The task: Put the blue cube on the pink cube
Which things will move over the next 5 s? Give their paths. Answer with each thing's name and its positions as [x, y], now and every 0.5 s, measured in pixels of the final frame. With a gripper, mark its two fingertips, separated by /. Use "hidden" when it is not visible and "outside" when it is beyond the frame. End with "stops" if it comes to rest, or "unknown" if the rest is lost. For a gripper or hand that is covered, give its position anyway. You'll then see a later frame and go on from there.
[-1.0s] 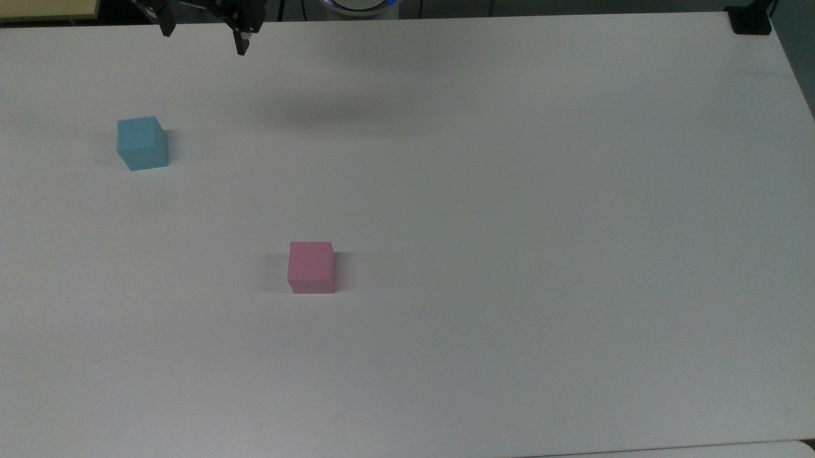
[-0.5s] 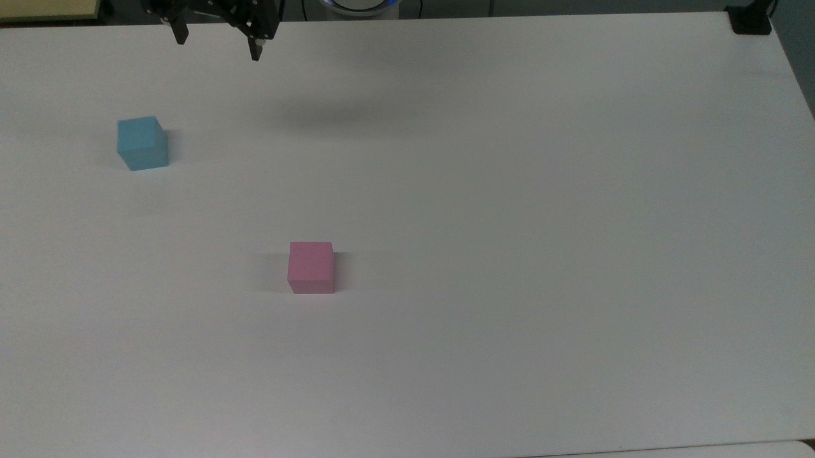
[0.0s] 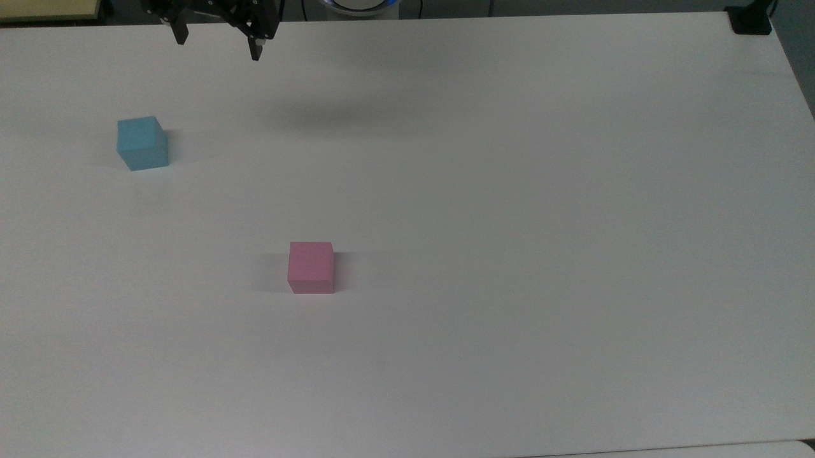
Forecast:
blue cube: [143, 142] [143, 142] [143, 142] [143, 142] [143, 142] [143, 144] [150, 151] [178, 150] [300, 215] [313, 240] [308, 245]
black robot gripper: [181, 43]/[255, 60] [192, 61]/[265, 76] [185, 83]/[257, 97] [147, 113]/[217, 122] [117, 123]/[182, 131] [105, 137]/[164, 144] [125, 144]/[169, 153] [146, 137]/[201, 150] [273, 209]/[322, 212] [288, 236]/[334, 238] [284, 241]/[330, 243]

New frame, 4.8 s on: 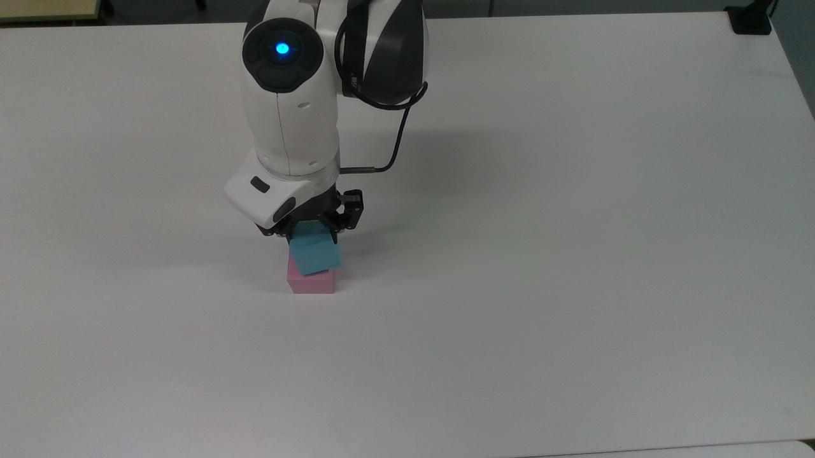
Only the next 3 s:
blue cube: [315, 246] [300, 245] [297, 244] [296, 244] [294, 244] [296, 244] [302, 246]
black robot gripper: [290, 242]/[336, 243] [276, 241]/[321, 243] [273, 240]/[318, 244] [273, 239]/[317, 244] [271, 237]/[316, 245] [267, 236]/[321, 245] [262, 237]/[330, 244]

